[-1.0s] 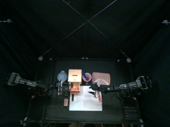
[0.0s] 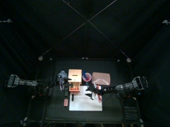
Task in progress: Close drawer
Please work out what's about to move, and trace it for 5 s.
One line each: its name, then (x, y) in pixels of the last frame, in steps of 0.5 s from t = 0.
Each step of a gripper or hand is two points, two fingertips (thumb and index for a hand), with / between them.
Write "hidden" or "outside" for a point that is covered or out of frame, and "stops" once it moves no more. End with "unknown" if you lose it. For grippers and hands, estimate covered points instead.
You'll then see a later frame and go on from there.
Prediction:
wooden drawer with red front: (75, 87) (75, 87) (75, 87) (75, 87) (75, 87) (75, 87) (75, 87) (75, 85) (75, 80) stops
left gripper: (72, 79)/(72, 85) (70, 71)/(68, 76) (73, 70)/(70, 73) (74, 70)/(71, 73) (75, 71)/(71, 73) (76, 71)/(72, 73) (76, 71)/(72, 73) (76, 71)/(72, 73) (76, 71)/(72, 73) (76, 71)/(72, 73) (76, 73)/(73, 76)
right gripper: (86, 90)/(85, 94) (84, 97)/(83, 98) (81, 100)/(81, 100) (79, 99)/(79, 99) (76, 97)/(76, 98) (74, 95)/(74, 96) (73, 93)/(72, 94) (73, 91)/(72, 92) (73, 85)/(73, 86) (74, 84)/(73, 85) (80, 87)/(79, 88)
hand on the left: outside outside (55, 125)/(56, 120) (56, 125)/(57, 120) (57, 125)/(59, 120) (58, 125)/(60, 120) (59, 125)/(61, 120) (59, 125)/(61, 120) (59, 126)/(61, 120) (59, 125)/(61, 119) outside

